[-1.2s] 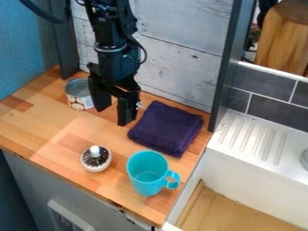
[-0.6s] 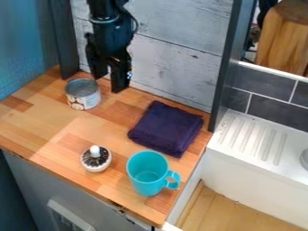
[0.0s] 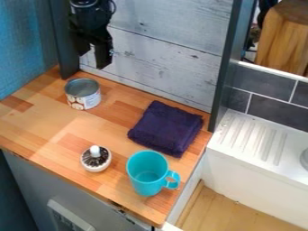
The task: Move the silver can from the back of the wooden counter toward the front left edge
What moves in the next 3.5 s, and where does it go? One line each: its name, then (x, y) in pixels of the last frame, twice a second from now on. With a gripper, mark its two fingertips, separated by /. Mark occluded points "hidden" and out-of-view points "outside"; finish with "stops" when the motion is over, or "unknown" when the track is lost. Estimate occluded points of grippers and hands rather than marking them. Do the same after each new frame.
silver can with label: (83, 94) (83, 94) (85, 95) (82, 95) (68, 108) (55, 121) stops
black robot gripper: (83, 54)/(101, 68) (76, 59)/(95, 72) (87, 75)/(107, 85) (81, 76)/(102, 85) (66, 88)/(87, 97) (58, 100)/(78, 110) (85, 100)/(106, 110) (113, 99)/(133, 111)

